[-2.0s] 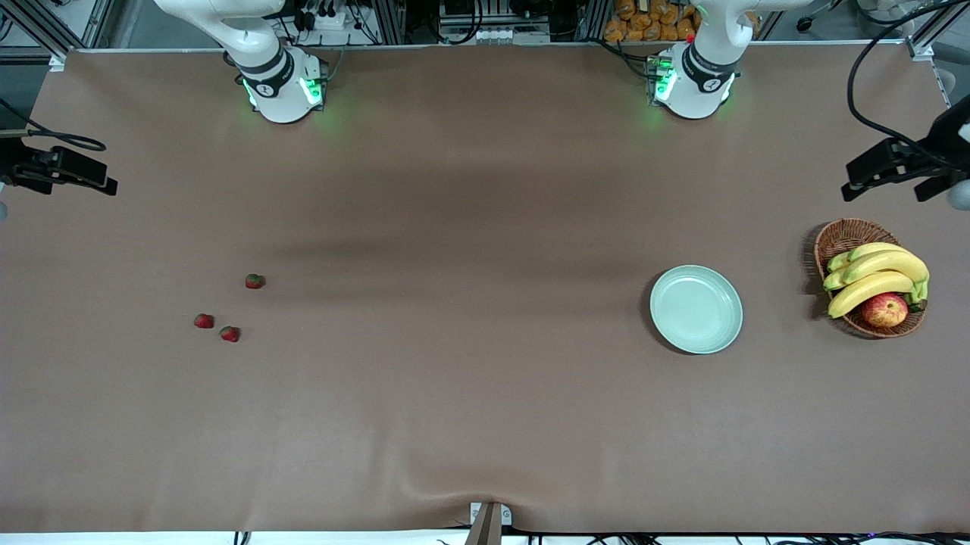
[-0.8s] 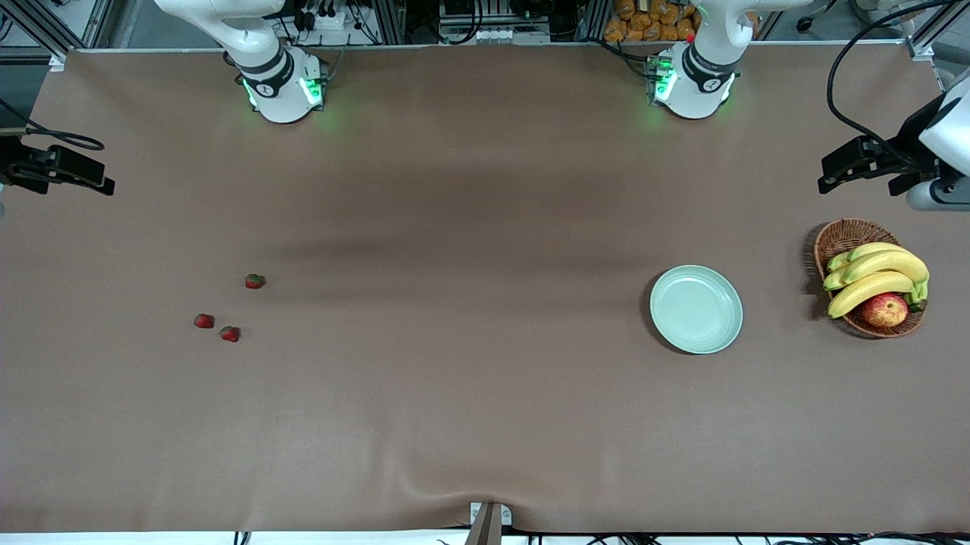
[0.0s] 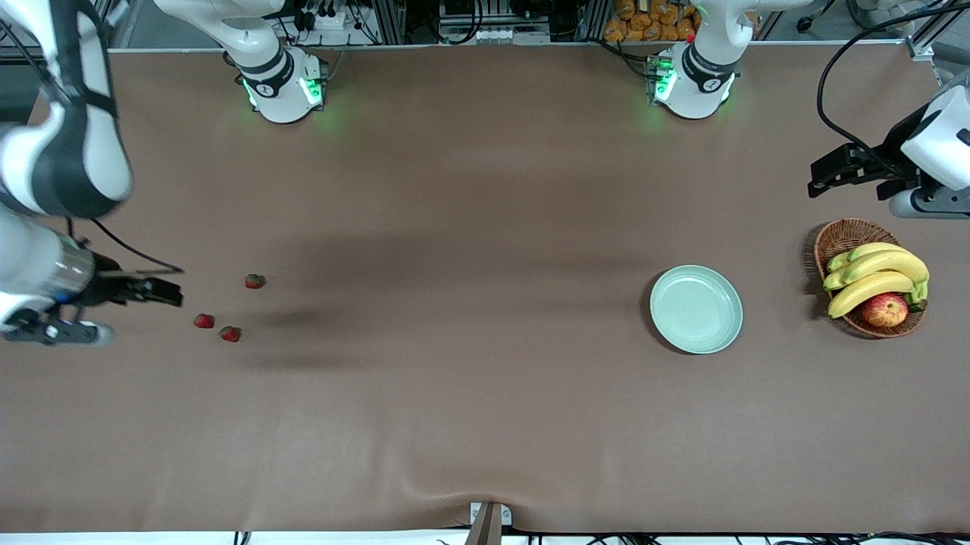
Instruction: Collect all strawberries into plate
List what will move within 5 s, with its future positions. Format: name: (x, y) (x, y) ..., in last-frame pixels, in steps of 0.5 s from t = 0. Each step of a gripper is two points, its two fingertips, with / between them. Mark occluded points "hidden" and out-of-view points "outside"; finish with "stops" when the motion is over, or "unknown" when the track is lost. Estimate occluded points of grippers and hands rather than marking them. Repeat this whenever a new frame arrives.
robot's left gripper: (812, 192)/(878, 192) (804, 201)/(870, 201) (801, 213)/(866, 214) (791, 220)/(854, 221) (782, 219)/(844, 221) (763, 219)/(825, 223) (751, 225)/(813, 230) (696, 253)/(749, 251) (646, 269)/(691, 260) (587, 276)/(628, 263) (559, 279)/(600, 269)
robot's right gripper: (129, 300)/(179, 302) (178, 335)/(221, 337) (197, 331)/(236, 333) (206, 334)/(241, 336) (213, 333)/(240, 334) (223, 335)/(236, 336) (304, 352)/(317, 353) (446, 321)/(456, 325) (499, 298)/(510, 301) (510, 297)/(526, 302) (462, 325)/(489, 340)

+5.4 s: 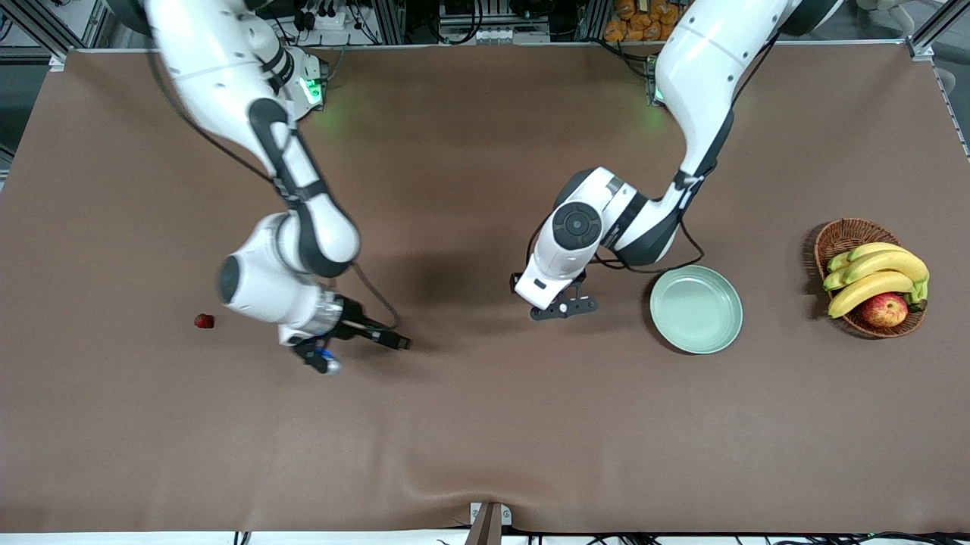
strawberry with green top: hidden (255, 282) (255, 282) (255, 282) (255, 282) (255, 282) hidden hidden hidden hidden (532, 308)
robot's left gripper: (529, 286)/(565, 280) (530, 297)/(561, 292) (537, 295)/(552, 293) (552, 298)/(564, 295) (629, 306)/(642, 302) (691, 309)/(705, 306) (689, 315)/(726, 308) (714, 306)/(763, 299) (702, 291)/(752, 285) (667, 286)/(714, 278) (630, 286)/(674, 277)
robot's right gripper: (382, 329)/(408, 343) (256, 317)/(293, 326) (205, 313)/(242, 319) (214, 300)/(250, 305) (235, 287)/(270, 290) (237, 279)/(271, 283) (246, 282)/(259, 283) (307, 311)/(320, 312) (441, 305)/(454, 307) (516, 304)/(528, 306) (515, 310)/(538, 313)

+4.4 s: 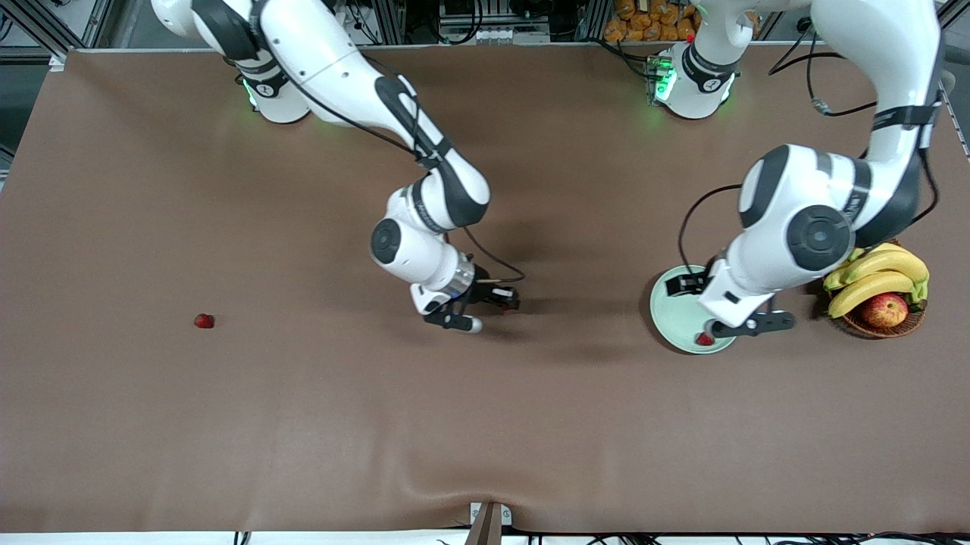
strawberry with green top: hidden (528, 310) (549, 301) (549, 301) hidden hidden hidden hidden hidden hidden hidden
robot's left gripper: (681, 287)/(730, 280) (636, 284)/(681, 275) (594, 289)/(636, 276) (550, 296)/(586, 277) (549, 308)/(578, 283) (551, 307)/(576, 283) (546, 305)/(567, 285) (548, 298)/(557, 289) (584, 314)/(596, 306) (677, 311)/(690, 306) (684, 307)/(714, 298)
robot's right gripper: (504, 303)/(515, 305) (519, 309)/(537, 312) (479, 328)/(509, 337) (375, 338)/(408, 348) (248, 332)/(286, 342) (181, 326)/(220, 330) (173, 326)/(211, 326) (182, 324)/(210, 322) (194, 323)/(206, 322) (270, 343)/(282, 344) (422, 327)/(433, 332)

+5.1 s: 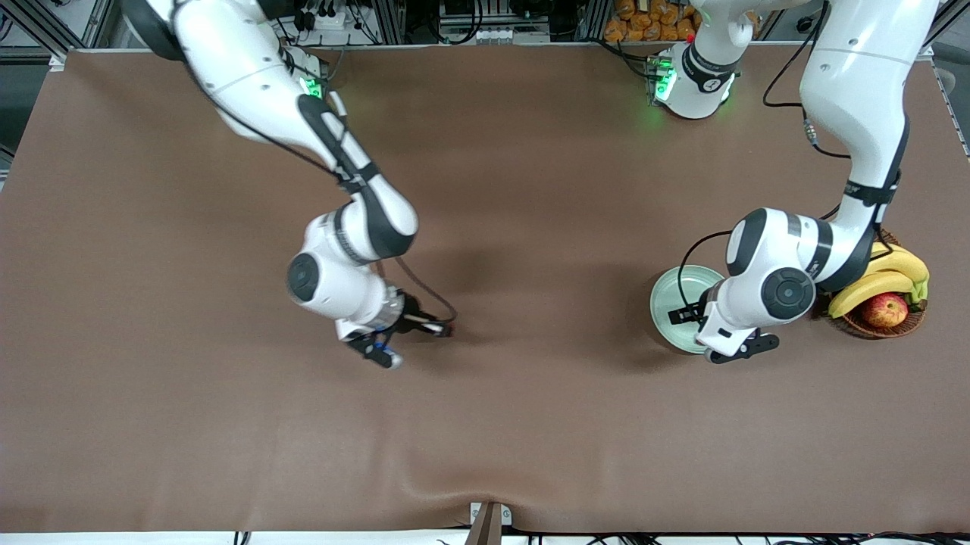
robot's left gripper: (685, 308)/(719, 298) (680, 306)/(723, 294) (665, 310)/(710, 299) (632, 307)/(679, 299) (591, 305)/(637, 295) (549, 306)/(591, 294) (537, 308)/(579, 297) (530, 301)/(570, 292) (538, 293)/(569, 278) (543, 291)/(562, 280) (544, 290)/(556, 283)
robot's right gripper: (439, 326)/(449, 331) (504, 316)/(513, 322) (508, 312)/(526, 324) (480, 330)/(502, 350) (399, 326)/(432, 342) (271, 293)/(315, 308) (156, 236)/(211, 244) (59, 204)/(120, 206) (42, 182)/(104, 182) (56, 177)/(119, 175) (54, 176)/(117, 173)

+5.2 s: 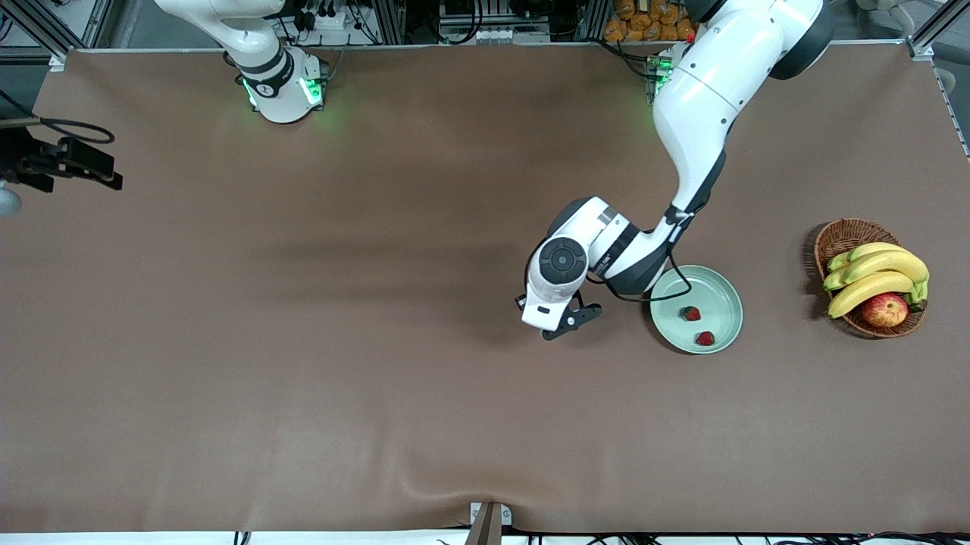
robot's left gripper: (544, 294)/(555, 288) (608, 310)/(622, 304) (684, 304)/(698, 301) (675, 309)/(706, 303) (706, 314)/(755, 303) (744, 288)/(802, 273) (801, 253)/(868, 243) (801, 230)/(870, 222) (816, 209)/(885, 202) (832, 196)/(901, 190) (835, 181)/(904, 175)
robot's right gripper: (57, 187)/(120, 184) (57, 195)/(120, 193) (38, 177)/(99, 180) (40, 164)/(100, 168) stops

